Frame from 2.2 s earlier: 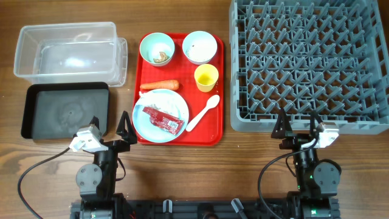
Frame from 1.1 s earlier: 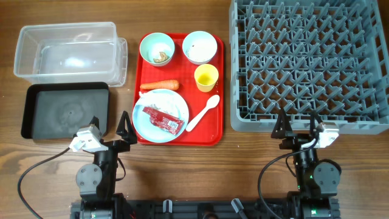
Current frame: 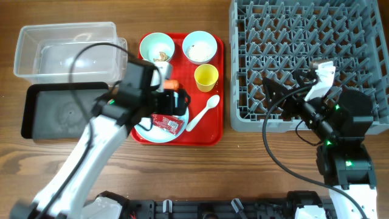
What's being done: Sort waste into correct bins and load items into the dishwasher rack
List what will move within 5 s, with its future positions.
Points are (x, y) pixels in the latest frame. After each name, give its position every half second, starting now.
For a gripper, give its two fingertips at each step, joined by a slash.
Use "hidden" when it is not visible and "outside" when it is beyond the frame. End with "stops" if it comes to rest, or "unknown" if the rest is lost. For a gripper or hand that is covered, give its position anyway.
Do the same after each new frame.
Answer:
red wrapper: (163, 120) (164, 121) (163, 117) (124, 84) (86, 61) (95, 69) stops
crumpled white napkin: hidden (160, 105) (162, 108) hidden (59, 40) (88, 54) stops
robot's left gripper: (161, 96)/(189, 100) (143, 113)/(167, 97) (161, 114)/(162, 113) (108, 72)/(108, 72) (72, 40)/(75, 36) (61, 46)/(83, 24) (145, 77)/(176, 75) (167, 96)/(190, 93) (171, 94)/(190, 91) (180, 103)/(190, 100) (151, 80)/(167, 79)
robot's right gripper: (265, 79)/(294, 72) (262, 81)/(290, 77) (262, 82)/(290, 78) (262, 83)/(289, 79) (261, 85)/(288, 81) (260, 84)/(288, 81) (261, 83)/(287, 83) (260, 86)/(286, 88) (260, 87)/(286, 89) (258, 88)/(283, 90) (229, 94)/(253, 87)

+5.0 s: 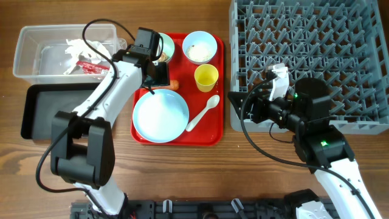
carrot: (160, 85) (160, 85) (163, 84) (166, 78) hidden hidden hidden (81, 119) stops
green bowl: (157, 49) (157, 49) (157, 49) (157, 49) hidden hidden hidden (157, 49) (157, 50) (158, 50) (145, 61)
robot's left gripper: (151, 80)/(167, 79) (152, 80)/(168, 86) (153, 76)/(173, 85) (163, 79)/(170, 83) (177, 59)/(182, 61) (137, 68)/(140, 68) (72, 116)/(74, 113) (62, 91)/(79, 69) (144, 35)/(174, 44) (172, 56)/(181, 61) (171, 63)/(171, 63)
robot's right gripper: (229, 94)/(253, 87) (230, 95)/(254, 88) (230, 95)/(254, 88) (230, 95)/(254, 88) (230, 95)/(254, 88) (230, 94)/(254, 88) (230, 94)/(254, 89) (227, 89)/(250, 85) (246, 98)/(275, 90) (243, 98)/(273, 94) (243, 97)/(272, 93)

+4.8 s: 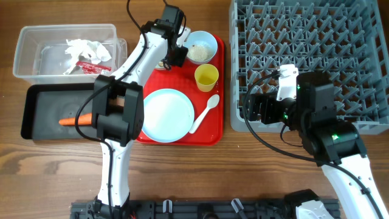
green bowl: (159, 54) (123, 72) (87, 90) (76, 85) (83, 65) (156, 54) hidden (157, 66) stops
brown food scrap: (162, 62) hidden hidden hidden (56, 114) stops
light blue bowl: (199, 47) (199, 47) (199, 47) (199, 47) (199, 47) (199, 47) (199, 47) (199, 47) hidden hidden (196, 37)
robot's left gripper: (177, 60)/(177, 60) (137, 71)/(137, 71) (99, 85)/(99, 85) (53, 83)/(53, 83) (53, 71)/(53, 71) (175, 60)/(175, 60) (163, 55)/(185, 59) (200, 34)/(220, 44) (212, 49)/(223, 56) (211, 57)/(216, 60) (210, 48)/(210, 48)
robot's right gripper: (243, 98)/(272, 94) (243, 94)/(272, 90) (241, 95)/(270, 93) (241, 99)/(270, 98) (241, 95)/(269, 93) (241, 95)/(270, 93) (241, 95)/(270, 93) (252, 87)/(280, 93) (256, 90)/(284, 95) stops

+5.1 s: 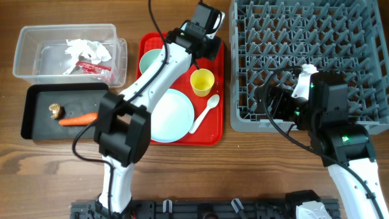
light blue bowl: (196, 37) (131, 77) (94, 107) (79, 98) (78, 91) (77, 84) (108, 94) (141, 105) (169, 115) stops
white rice: hidden (125, 83) (91, 112) (75, 111) stops
robot's left gripper: (210, 43)/(210, 43) (147, 70)/(147, 70) (106, 96)/(106, 96) (75, 88)/(75, 88) (53, 85)/(53, 85) (56, 83)/(56, 83) (188, 41)/(188, 41) (183, 107)/(183, 107) (163, 103)/(193, 102) (124, 80)/(153, 68) (122, 80)/(151, 67)
robot's right gripper: (257, 91)/(285, 97) (257, 93)/(285, 98) (257, 94)/(285, 99) (254, 92)/(282, 97) (253, 92)/(281, 97) (253, 91)/(281, 96) (252, 91)/(279, 96) (253, 92)/(280, 97) (247, 80)/(272, 83) (207, 67)/(229, 67) (209, 79)/(214, 79)

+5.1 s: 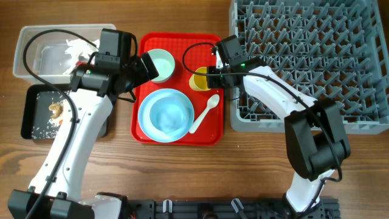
yellow cup: (202, 79) (204, 77) (204, 76) (203, 72) (202, 65) (201, 58) (219, 47) (277, 81) (282, 93) (272, 97) (272, 97)
robot's left gripper: (122, 80)/(151, 67) (123, 81)/(153, 67) (159, 69)/(188, 61) (194, 74)/(205, 74) (169, 38)/(169, 38) (189, 56)/(189, 56) (188, 54)/(192, 56) (160, 65)/(175, 59) (152, 71)/(169, 63) (152, 73)/(169, 65) (144, 104)/(164, 99)
robot's right gripper: (211, 79)/(212, 79) (211, 83)/(217, 83) (220, 55)/(243, 57) (269, 50)/(292, 59) (238, 47)/(254, 34) (208, 73)/(202, 48) (216, 64)/(212, 46) (280, 79)/(299, 85) (274, 95)/(293, 100) (265, 76)/(290, 83) (223, 72)/(247, 71)

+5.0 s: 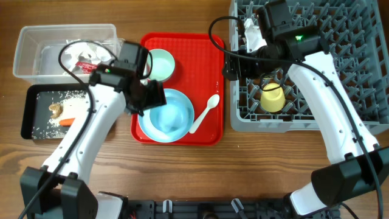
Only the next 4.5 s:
green bowl: (157, 66) (157, 66) (157, 66) (157, 66) (157, 66) (157, 66) (157, 66) (157, 66) (162, 67) (166, 68)
light blue bowl: (168, 114) (168, 114) (168, 114) hidden (291, 9) (281, 18) (272, 28) (263, 38) stops
robot's left gripper: (144, 104)/(164, 99) (106, 111)/(121, 94) (90, 111)/(105, 85) stops
robot's right gripper: (223, 72)/(247, 71) (185, 100)/(200, 98) (184, 112)/(184, 112) outside outside (287, 14)/(287, 14) (245, 31)/(264, 12) (167, 49)/(186, 41) (176, 68)/(184, 68) (182, 71)/(187, 72)

